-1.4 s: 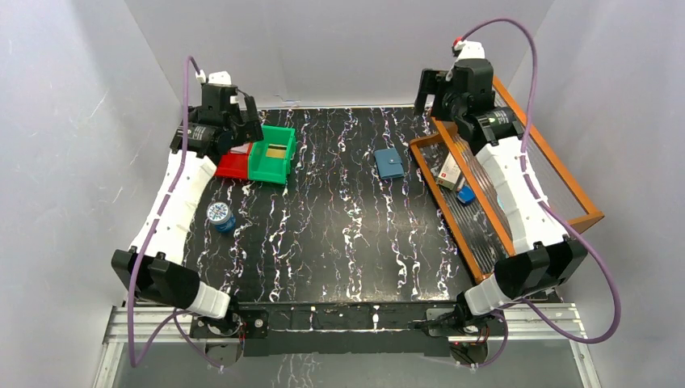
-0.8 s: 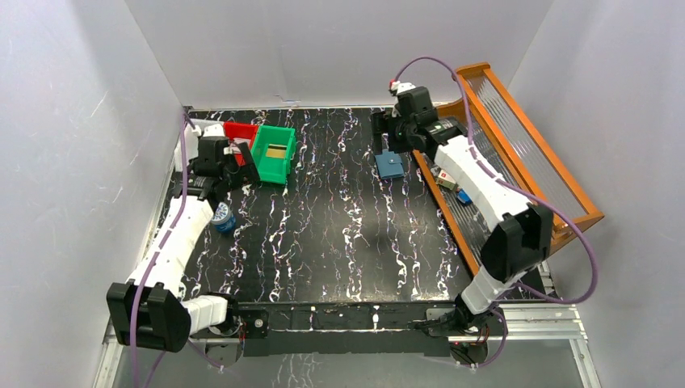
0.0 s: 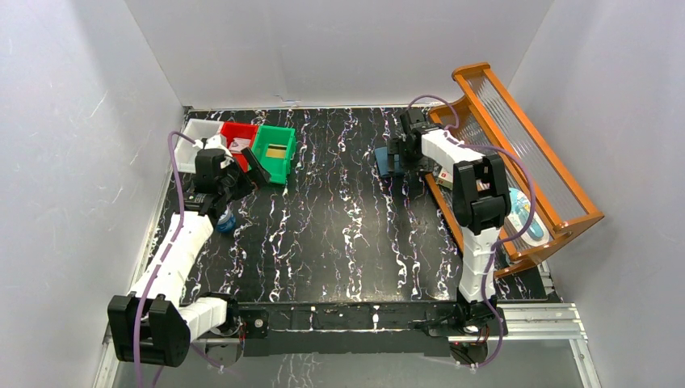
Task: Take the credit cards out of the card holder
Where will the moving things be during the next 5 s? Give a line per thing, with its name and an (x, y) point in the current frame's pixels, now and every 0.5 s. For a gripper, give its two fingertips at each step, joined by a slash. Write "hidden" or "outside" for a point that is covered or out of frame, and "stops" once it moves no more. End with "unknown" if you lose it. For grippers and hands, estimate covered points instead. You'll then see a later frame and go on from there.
blue card holder: (389, 162) (389, 160) (389, 158) (389, 157) (387, 189) (384, 213) (380, 223) (377, 232) stops
joined white, red and green bins: (237, 150) (237, 150) (237, 150) (237, 150) (237, 150) (241, 151) (252, 154) (266, 157) (304, 165) (317, 168) (319, 168)
robot's left gripper: (241, 187)/(268, 173) (247, 189)/(274, 177) (256, 175)/(282, 165) (267, 166)/(290, 157) (268, 165)/(292, 159) (277, 159)/(300, 155) (289, 165)/(310, 164) (325, 166)/(347, 168) (364, 180)/(384, 182) (364, 173)/(389, 176) (262, 169)/(293, 162)
robot's right gripper: (392, 175)/(418, 175) (404, 167)/(429, 169) (397, 159)/(421, 163) (378, 140)/(401, 143) (376, 172)/(398, 171) (366, 212)/(390, 215) (371, 196)/(396, 200) (392, 193)/(419, 201) (416, 184)/(443, 199) (412, 183)/(437, 199) (359, 181)/(383, 188)

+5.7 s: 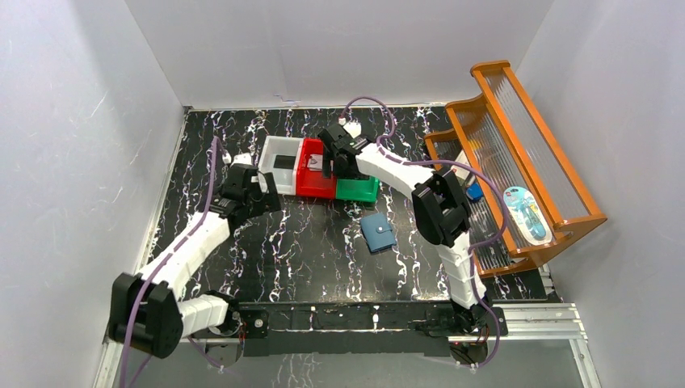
joined white, red and green bins: (320, 168) (326, 173) (331, 178) (338, 179) (338, 179) (338, 179) (338, 179) (340, 182) (341, 186) stops
robot's left gripper: (242, 210)/(273, 202) (227, 226)/(256, 214) (215, 227)/(243, 213) (228, 215)/(256, 202) (239, 212)/(266, 201) (239, 213)/(266, 203) (239, 213)/(266, 203) (240, 214)/(267, 204) (258, 207)/(281, 198) (272, 192)/(292, 184) (283, 199)/(301, 193)
robot's right gripper: (333, 177)/(358, 178) (336, 184)/(361, 183) (350, 196)/(375, 194) (355, 194)/(380, 190) (362, 198)/(390, 198) (360, 200)/(387, 204) (345, 193)/(371, 194) (356, 204)/(381, 205) (364, 197)/(392, 200) (365, 204)/(394, 208) (373, 230)/(400, 234)

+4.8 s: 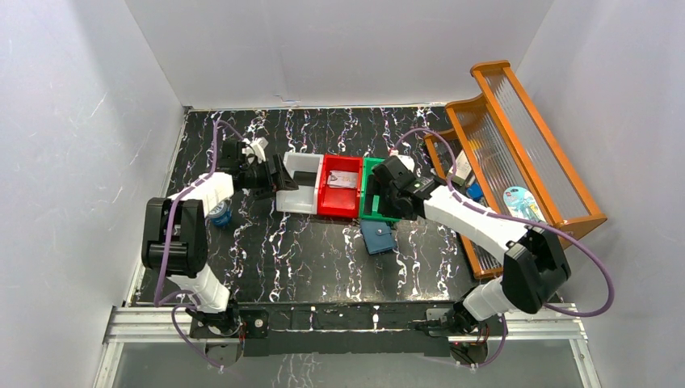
blue card holder: (377, 236) (377, 236) (375, 237) (361, 246) (359, 246) (347, 256) (334, 265) stops
robot's left gripper: (278, 194)/(297, 187) (285, 203)/(302, 198) (282, 210)/(304, 207) (272, 212)/(296, 207) (273, 217)/(296, 211) (275, 223)/(298, 218) (275, 226)/(297, 220) (272, 226)/(295, 220) (269, 229)/(293, 221) (269, 234)/(294, 224) (264, 234)/(288, 221)
robot's right gripper: (368, 212)/(397, 216) (373, 232)/(398, 234) (371, 240)/(386, 241) (355, 243)/(376, 241) (366, 228)/(386, 235) (351, 240)/(367, 244) (324, 242)/(347, 240) (321, 200)/(347, 199) (310, 207)/(333, 206) (312, 199)/(336, 197) (326, 245)/(350, 243)

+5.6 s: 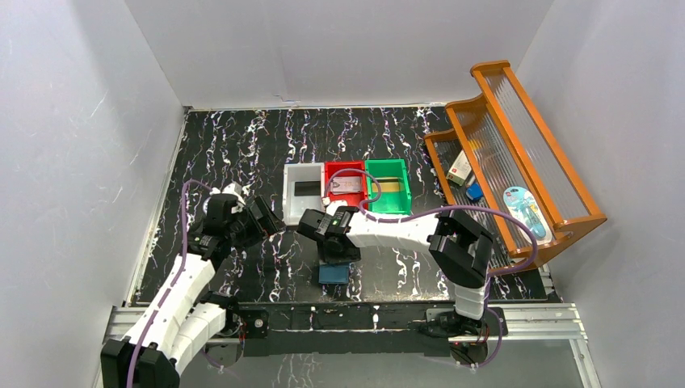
blue card holder: (334, 265) (334, 265) (334, 265) (334, 265) (332, 263) (331, 263) (331, 263) (331, 262) (333, 257) (325, 260) (315, 255)
robot's left gripper: (258, 238)/(284, 224) (276, 256)/(295, 242) (289, 257)/(306, 247) (302, 260)/(318, 254) (309, 265)/(326, 261) (308, 266)/(327, 262) (307, 265)/(326, 262) (303, 258)/(323, 255) (285, 241)/(308, 235) (276, 243)/(302, 236) (293, 240)/(316, 236)
robot's right gripper: (330, 262)/(349, 260) (333, 263)/(344, 262) (337, 262)/(340, 262) (337, 263)/(339, 263) (338, 258)/(340, 258) (350, 262)/(357, 262) (348, 260)/(352, 260) (351, 263)/(351, 263) (335, 249)/(335, 249) (316, 249)/(317, 249) (354, 255)/(354, 256)

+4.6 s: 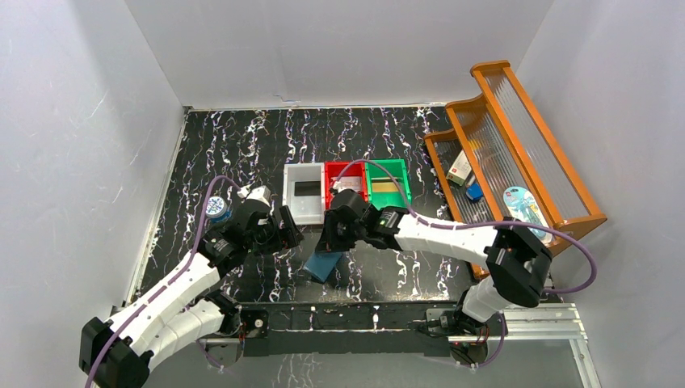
robot's left gripper: (277, 243)/(302, 236) (290, 240)/(313, 235) (311, 246)/(330, 243) (303, 239)/(327, 236) (309, 243)/(331, 240) (314, 249)/(332, 247) (324, 248)/(341, 246) (331, 248)/(348, 247) (335, 247)/(352, 246) (342, 241)/(361, 239) (352, 239)/(369, 236)
robot's right gripper: (317, 250)/(317, 250) (351, 254)/(351, 254) (362, 255)/(362, 255) (360, 257)/(360, 257) (359, 259)/(359, 259) (359, 259)/(359, 259) (359, 260)/(360, 260) (358, 246)/(366, 248) (357, 234)/(367, 238) (362, 242)/(369, 245) (349, 251)/(355, 253)

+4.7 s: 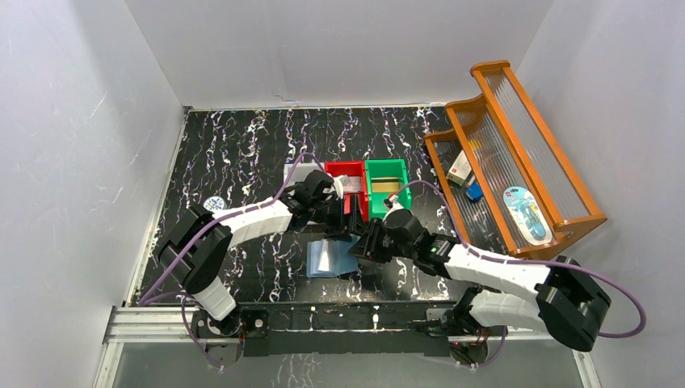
robot's left gripper: (352, 239)/(369, 236) (345, 239)/(366, 235) (331, 220)/(356, 217) (312, 244)/(338, 241) (316, 253)/(341, 251) (329, 256)/(351, 253) (342, 251)/(359, 248) (349, 249)/(365, 245) (352, 248)/(369, 244) (347, 246)/(367, 242) (337, 235)/(361, 233)
robot's right gripper: (349, 251)/(355, 253) (351, 258)/(357, 260) (353, 258)/(360, 261) (354, 262)/(362, 265) (353, 262)/(361, 265) (351, 262)/(358, 265) (355, 256)/(362, 259) (358, 248)/(362, 250) (349, 257)/(353, 258) (354, 264)/(359, 266) (354, 264)/(359, 265)

